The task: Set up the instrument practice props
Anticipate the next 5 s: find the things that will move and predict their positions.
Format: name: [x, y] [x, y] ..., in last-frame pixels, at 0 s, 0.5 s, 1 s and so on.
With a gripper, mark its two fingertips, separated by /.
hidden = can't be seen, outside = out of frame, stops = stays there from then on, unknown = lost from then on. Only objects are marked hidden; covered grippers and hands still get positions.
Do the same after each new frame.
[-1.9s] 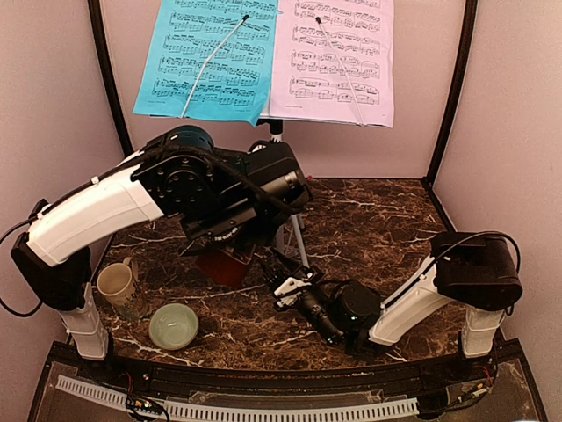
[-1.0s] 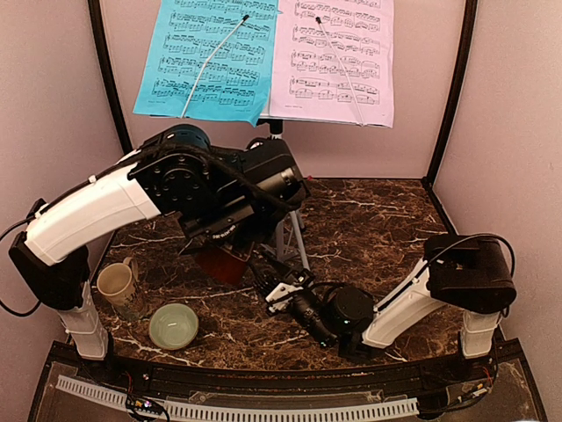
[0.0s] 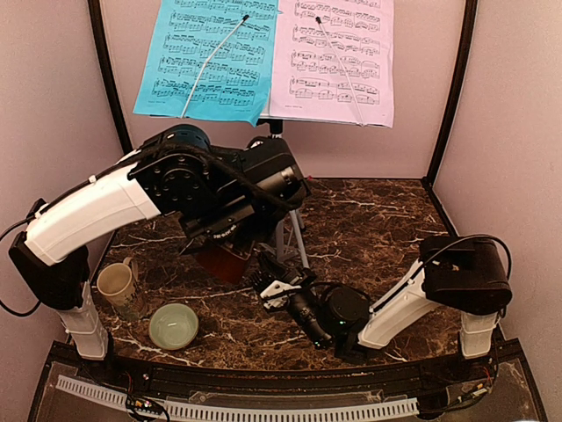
wooden metronome: [228, 246] [228, 246] [228, 246] [229, 245] [230, 245] [231, 245] [234, 245] [237, 244] [242, 245] [242, 258] [250, 273]
clear plastic metronome cover: [227, 232] [228, 231] [228, 231] [229, 231] [230, 231] [231, 231] [234, 231] [238, 231] [242, 234] [239, 248] [244, 266]
robot's left gripper: [236, 197]/[270, 213] [236, 196]/[271, 213] [237, 196]/[272, 212] [237, 197]/[271, 213] [238, 197]/[272, 214] [240, 197]/[274, 214] [241, 196]/[276, 213] [240, 195]/[275, 211] [239, 196]/[274, 210] [236, 225]/[266, 241] [246, 240]/[272, 255]
robot's right gripper: [258, 257]/[261, 255] [259, 256]/[262, 253] [260, 255]/[262, 253] [260, 254]/[264, 251] [259, 255]/[264, 250] [258, 256]/[266, 248] [262, 252]/[266, 249] [267, 249]/[268, 249] [273, 247]/[274, 247] [272, 257]/[299, 234] [283, 276]/[317, 245]

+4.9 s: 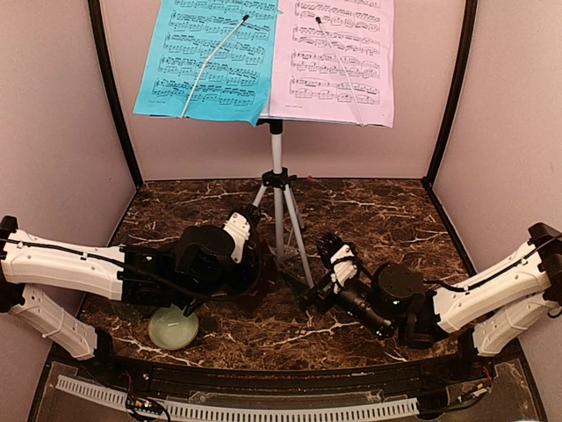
wooden metronome: [249, 273] [260, 279] [267, 283] stops
clear plastic metronome cover: [243, 265] [254, 273] [260, 278] stops
robot's left gripper: [244, 241]/[270, 256] [263, 249]/[287, 264] [267, 260]/[291, 274] [262, 252]/[294, 271] [248, 264]/[270, 283] [254, 257]/[273, 273] [258, 252]/[274, 265] stops
robot's right gripper: [281, 274]/[316, 243] [303, 268]/[336, 244] [308, 264]/[339, 248] [290, 252]/[322, 237] [278, 252]/[310, 243] [275, 246]/[303, 243] [272, 245]/[297, 243] [283, 231]/[305, 230] [272, 239]/[291, 239] [268, 245]/[282, 245] [270, 247]/[279, 247]

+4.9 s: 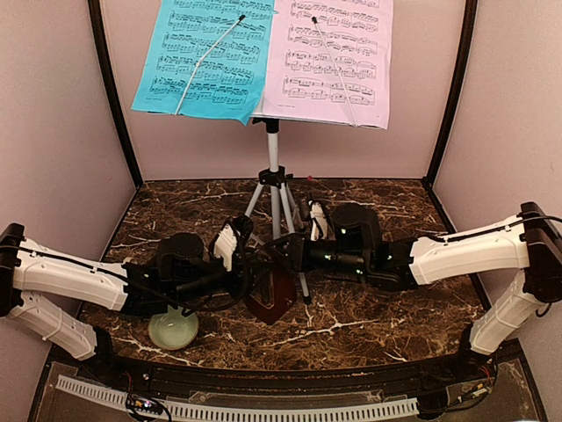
clear plastic metronome cover: [263, 281] [259, 283] [254, 284] [232, 274] [211, 265] [198, 270] [193, 278] stops
robot's left gripper: [259, 253]/[272, 266] [256, 255]/[268, 270] [253, 256]/[265, 268] [247, 258]/[258, 272] [216, 231]/[229, 240] [190, 246]/[204, 248] [195, 257]/[209, 260] [191, 255]/[209, 257] [208, 250]/[220, 260] [237, 263]/[245, 274] [247, 261]/[256, 271]
robot's right gripper: [270, 246]/[279, 246] [269, 250]/[276, 249] [269, 249]/[276, 248] [270, 248]/[277, 246] [269, 248]/[278, 246] [265, 245]/[278, 241] [262, 248]/[281, 240] [261, 247]/[285, 236] [273, 259]/[292, 250] [274, 261]/[288, 255] [272, 258]/[285, 252]

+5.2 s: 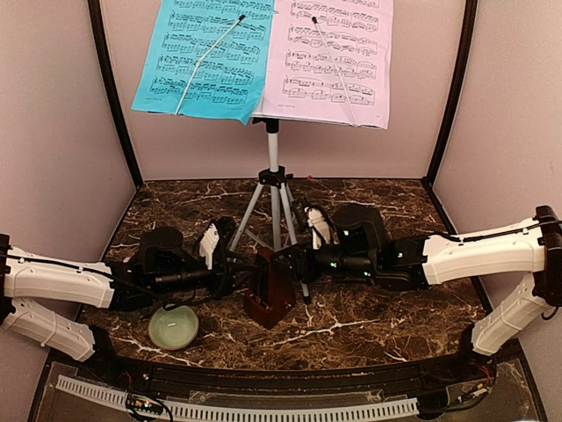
robot's left gripper: [248, 260]/[257, 270] [250, 259]/[259, 269] [253, 260]/[261, 269] [252, 258]/[263, 270] [232, 253]/[248, 272] [244, 260]/[260, 277] [235, 252]/[252, 262] [212, 250]/[229, 253] [191, 252]/[209, 251] [184, 240]/[203, 238] [184, 239]/[203, 237]
robot's right gripper: [272, 258]/[284, 253] [272, 257]/[282, 253] [270, 256]/[280, 252] [270, 257]/[279, 253] [270, 256]/[279, 252] [270, 256]/[280, 252] [270, 256]/[279, 252] [270, 257]/[279, 252] [272, 260]/[282, 255] [274, 260]/[283, 255] [273, 246]/[284, 240]

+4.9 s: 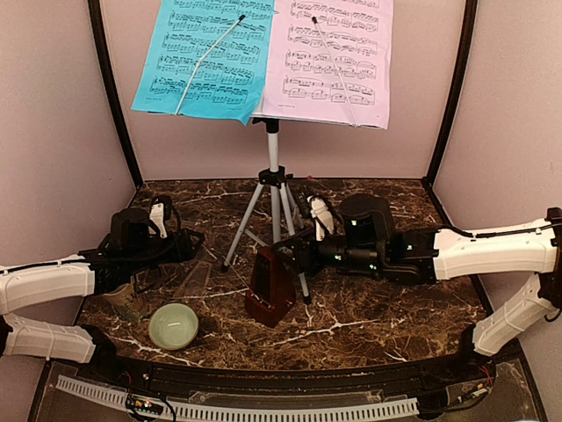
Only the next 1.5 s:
robot's left gripper: [184, 239]/[203, 237] [182, 226]/[202, 225] [172, 199]/[197, 202] [143, 207]/[172, 204]
robot's right gripper: [273, 248]/[284, 243] [282, 225]/[296, 218] [336, 199]/[352, 194] [382, 211]/[411, 212]

